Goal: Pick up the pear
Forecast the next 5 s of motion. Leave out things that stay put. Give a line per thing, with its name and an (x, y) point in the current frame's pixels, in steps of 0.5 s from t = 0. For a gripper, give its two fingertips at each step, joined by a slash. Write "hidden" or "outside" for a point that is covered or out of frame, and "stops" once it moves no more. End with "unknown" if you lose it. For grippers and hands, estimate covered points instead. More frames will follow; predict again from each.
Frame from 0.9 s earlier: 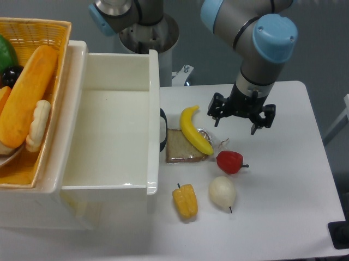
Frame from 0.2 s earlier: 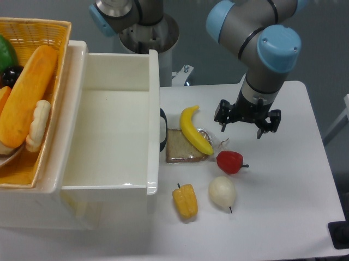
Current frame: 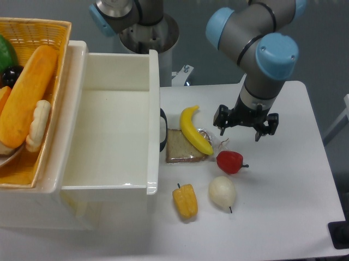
gripper: (255, 138)/(223, 132) (254, 152)/(224, 151) (248, 169)/(220, 176) (244, 177)/(218, 187) (240, 183)/(213, 192) (238, 184)/(212, 193) (240, 187)/(214, 196) (239, 188)/(213, 196) (236, 190)/(217, 197) (232, 191)/(215, 196) (236, 187)/(216, 189)

